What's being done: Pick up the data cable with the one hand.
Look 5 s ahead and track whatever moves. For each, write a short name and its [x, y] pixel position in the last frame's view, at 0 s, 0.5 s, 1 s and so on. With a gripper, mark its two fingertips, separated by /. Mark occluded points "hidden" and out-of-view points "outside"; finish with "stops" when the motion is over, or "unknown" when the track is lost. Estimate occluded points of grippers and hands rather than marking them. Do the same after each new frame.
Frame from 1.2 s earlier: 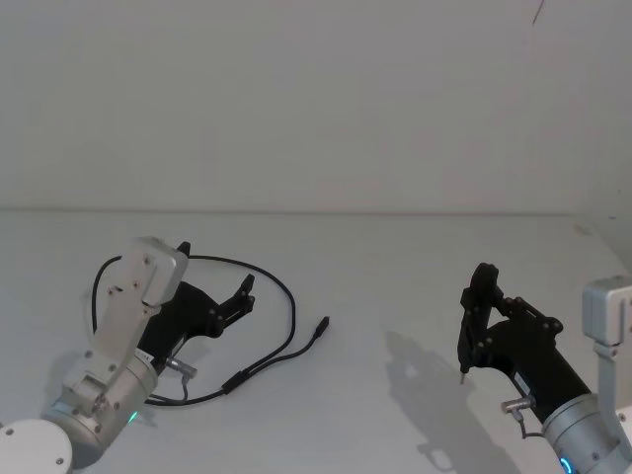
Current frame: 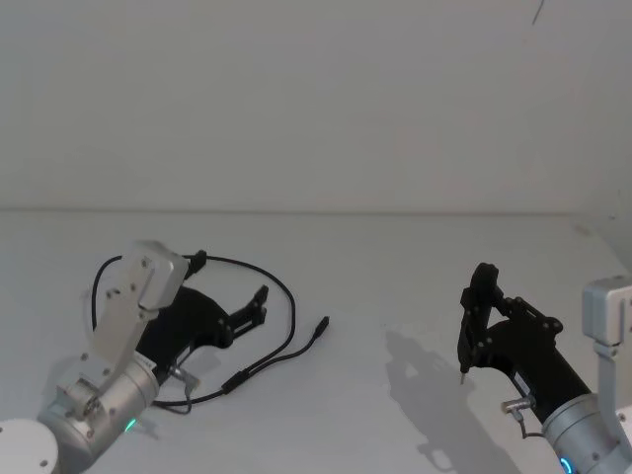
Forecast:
black data cable: [210, 331] [210, 331] [210, 331] [210, 331] [210, 331] [211, 330] [212, 331] [211, 332] [215, 332] [222, 336] [225, 340]
black soldering iron: [475, 318] [475, 318] [475, 318] [475, 318] [475, 318] [475, 318] [475, 317] [474, 314] [474, 313] [471, 309] [449, 283]
robot's left gripper: [208, 253]/[267, 289] [214, 306]/[271, 347] [220, 327]/[275, 372] [231, 352]/[281, 397] [240, 349]/[289, 388] [257, 353]/[298, 387] [271, 361]/[292, 377] [280, 367]/[284, 370] [287, 352]/[290, 355] [290, 354]/[293, 357] [292, 356]/[295, 360]
robot's right gripper: [469, 289]/[488, 284] [469, 289]/[488, 284] [469, 289]/[488, 284] [469, 289]/[488, 284] [469, 289]/[488, 284] [469, 289]/[488, 284] [469, 289]/[488, 284] [469, 289]/[488, 284] [469, 289]/[488, 284] [468, 286]/[487, 281] [449, 249]/[468, 247]

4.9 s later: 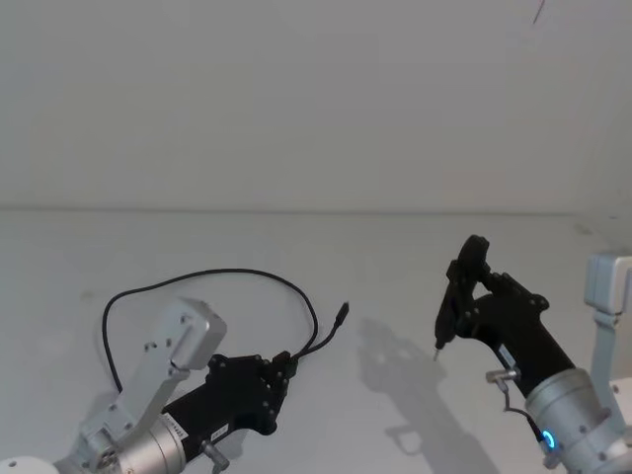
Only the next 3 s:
black soldering iron: [458, 292] [411, 246] [379, 221] [374, 222] [374, 235] [374, 241] [376, 240]
robot's right gripper: [455, 260]/[474, 257] [412, 207]/[431, 209] [383, 185]/[401, 188] [377, 186]/[395, 189] [376, 200]/[394, 202] [376, 206]/[393, 208] [377, 206]/[395, 207]

